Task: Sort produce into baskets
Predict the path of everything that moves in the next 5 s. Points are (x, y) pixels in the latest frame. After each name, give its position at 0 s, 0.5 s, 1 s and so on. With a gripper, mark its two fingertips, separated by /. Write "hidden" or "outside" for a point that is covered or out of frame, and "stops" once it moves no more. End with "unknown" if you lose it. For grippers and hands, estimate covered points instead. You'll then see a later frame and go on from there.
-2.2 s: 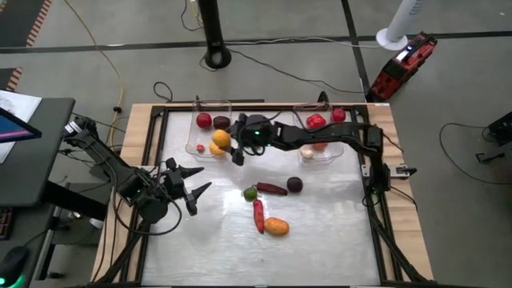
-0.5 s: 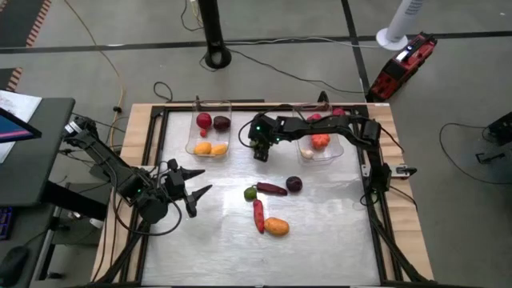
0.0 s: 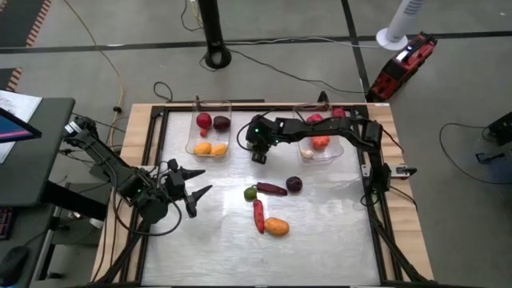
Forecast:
pale green pear: (253, 146) (255, 145) (256, 144) (257, 144) (253, 141) (227, 141) (214, 147) (217, 150) stops
robot's right gripper: (251, 147)/(253, 140) (248, 145)/(251, 134) (255, 149)/(259, 136) (255, 149)/(258, 138) (254, 146)/(257, 137) (223, 149)/(225, 137) (221, 146)/(223, 133) (241, 187)/(239, 173) (249, 201)/(247, 186) (249, 198)/(248, 185) (250, 184)/(250, 173)

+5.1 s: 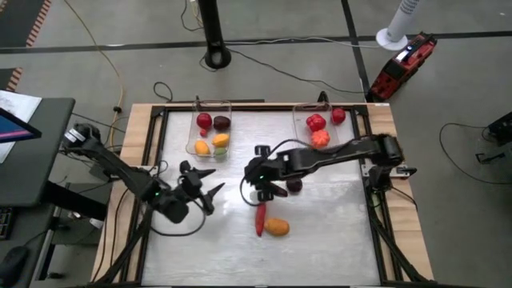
green lime: hidden (251, 178) (254, 176) (255, 181) (245, 172) (221, 145) (212, 139) (205, 139) stops
dark red chili pepper: (272, 189) (272, 189) (272, 189) (272, 189) (272, 189) (272, 189) (272, 189) (272, 189) (272, 189) (274, 181) (275, 163)
robot's left gripper: (215, 170)/(223, 182) (238, 172)/(243, 183) (240, 173)/(245, 182) (254, 178)/(260, 191) (233, 171)/(239, 183) (212, 159)/(218, 170) (211, 165)/(215, 177) stops
robot's right gripper: (251, 181)/(251, 168) (250, 185)/(249, 173) (250, 185)/(249, 173) (255, 189)/(252, 175) (246, 182)/(244, 168) (218, 149)/(220, 137) (207, 135)/(211, 122) (241, 167)/(242, 151) (270, 190)/(271, 173) (272, 192)/(274, 176) (270, 181)/(270, 175)

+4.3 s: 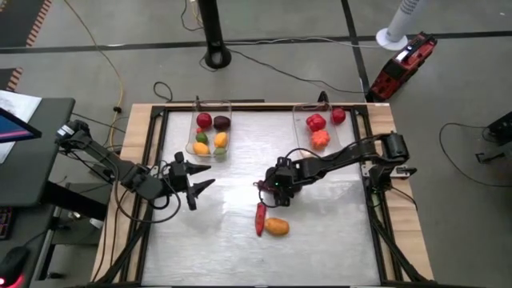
dark red chili pepper: (273, 189) (275, 170) (285, 148) (304, 135) stops
dark purple onion: (294, 185) (297, 183) (298, 182) (298, 182) (300, 180) (306, 166) (312, 152) (319, 151) (325, 154) stops
robot's right gripper: (272, 193)/(273, 175) (272, 187)/(273, 178) (288, 147)/(291, 137) (309, 144)/(315, 133) (299, 192)/(299, 175) (300, 190)/(299, 173) (296, 175)/(297, 159) (315, 150)/(325, 130) (287, 206)/(285, 184) (281, 238)/(274, 218) (279, 233)/(275, 219)

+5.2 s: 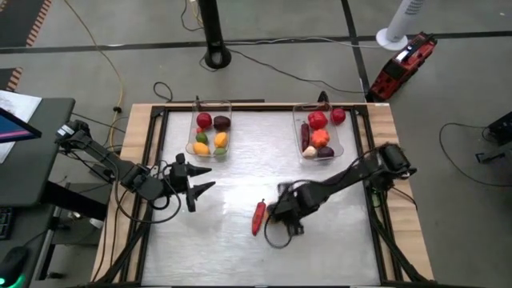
orange-brown potato: (278, 215) (304, 163) (316, 138) (313, 146) stops
bright red chili pepper: (258, 218) (258, 218) (258, 218) (258, 218) (257, 218) (255, 213) (264, 184) (296, 140) (302, 132) stops
robot's left gripper: (212, 170)/(215, 182) (212, 170)/(215, 182) (212, 170)/(215, 182) (212, 169)/(215, 181) (212, 169)/(215, 181) (211, 169)/(215, 181) (212, 170)/(215, 182) (212, 170)/(215, 182) (212, 170)/(215, 182) (212, 170)/(215, 182) (212, 159)/(217, 170)
robot's right gripper: (283, 219)/(281, 207) (316, 147)/(321, 135) (319, 147)/(327, 130) (276, 217)/(271, 198) (262, 225)/(255, 209) (262, 212)/(258, 202) (269, 191)/(267, 185) (302, 145)/(304, 138) (317, 136)/(325, 123) (334, 120)/(347, 111) (337, 117)/(348, 109)

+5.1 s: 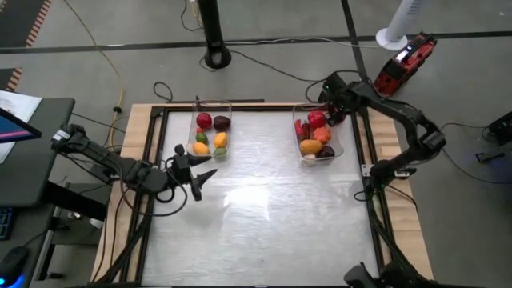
dark red chili pepper: (306, 136) (306, 136) (306, 136) (305, 135) (304, 134) (298, 140) (298, 144) (291, 148) (286, 151) stops
dark purple onion: (326, 153) (326, 153) (326, 153) (326, 153) (326, 152) (329, 154) (327, 154) (318, 161) (311, 166) stops
orange-brown potato: (310, 146) (310, 146) (310, 146) (312, 146) (315, 144) (313, 155) (310, 158) (300, 163) (292, 167) stops
bright red chili pepper: (300, 133) (300, 133) (300, 133) (300, 132) (299, 129) (297, 144) (291, 145) (284, 147) (278, 150) stops
red apple: (338, 116) (338, 116) (338, 116) (337, 116) (337, 117) (330, 119) (330, 119) (331, 119) (333, 120) (333, 122) (308, 128)
clear plastic basket: (318, 133) (318, 133) (318, 133) (317, 133) (316, 133) (314, 139) (311, 141) (303, 146) (297, 150) stops
red bell pepper: (317, 120) (317, 120) (317, 120) (315, 120) (310, 119) (302, 126) (302, 128) (297, 132) (293, 134) stops
small orange pumpkin: (322, 135) (322, 135) (322, 135) (320, 135) (318, 134) (314, 139) (313, 141) (307, 146) (302, 150) stops
white garlic bulb: (310, 155) (310, 155) (310, 155) (311, 155) (313, 155) (320, 162) (318, 164) (308, 170) (300, 174) stops
robot's left gripper: (212, 158)/(217, 169) (211, 147)/(217, 159) (211, 150)/(216, 162) (212, 153)/(216, 165) stops
robot's right gripper: (337, 116)/(348, 107) (341, 120)/(346, 107) (339, 123)/(344, 108) (334, 121)/(341, 105) (337, 125)/(343, 110) (333, 127)/(339, 112) (328, 128)/(334, 113) (315, 130)/(322, 115) (325, 121)/(335, 108) (329, 127)/(338, 116) (309, 130)/(315, 119)

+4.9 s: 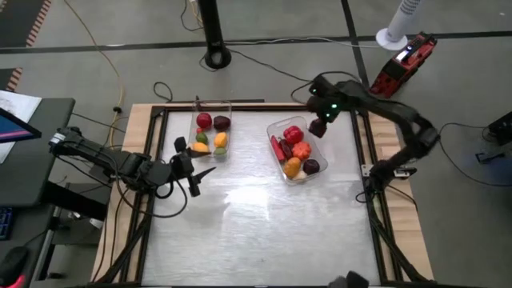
red apple: (318, 126) (268, 136) (222, 137) (212, 145) stops
robot's left gripper: (212, 153)/(216, 166) (220, 167)/(222, 179) (204, 161)/(207, 173) (205, 163)/(208, 175) (197, 161)/(200, 171) (192, 157)/(194, 165) (189, 154)/(191, 161) (192, 155)/(195, 162) (190, 157)/(193, 164) (194, 171)/(195, 180) (195, 171)/(196, 179)
robot's right gripper: (315, 131)/(322, 120) (269, 140)/(272, 126) (222, 143)/(225, 127) (214, 143)/(216, 125) (245, 136)/(249, 119) (285, 130)/(290, 114) (310, 138)/(315, 123) (317, 148)/(321, 136) (322, 148)/(327, 135) stops

